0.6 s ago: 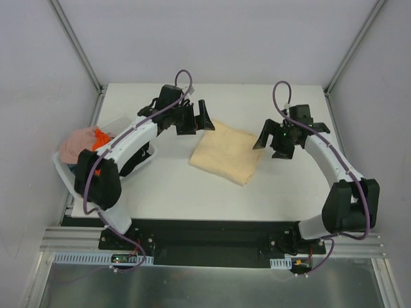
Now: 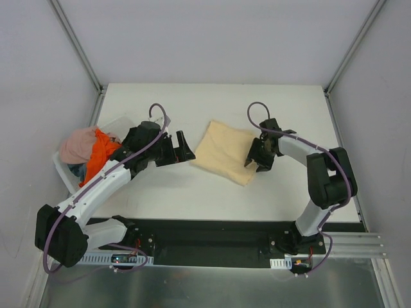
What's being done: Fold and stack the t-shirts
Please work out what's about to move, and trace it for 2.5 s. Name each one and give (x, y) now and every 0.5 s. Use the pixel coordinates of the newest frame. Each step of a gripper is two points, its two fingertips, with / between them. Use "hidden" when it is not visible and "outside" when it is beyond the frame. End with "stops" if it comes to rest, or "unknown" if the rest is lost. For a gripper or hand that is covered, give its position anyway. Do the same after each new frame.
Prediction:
folded tan t-shirt: (227, 152) (236, 140) (271, 119) (297, 110) stops
robot's left gripper: (176, 160)/(195, 156) (174, 158)/(194, 154) (176, 147)/(196, 143) (178, 142)/(198, 138) (176, 140)/(196, 136) (153, 149)/(176, 144)
robot's right gripper: (246, 165)/(256, 170) (256, 145)/(257, 145) (296, 120)/(298, 120) (320, 112)/(321, 112) (310, 111)/(329, 116) (311, 124)/(332, 135)

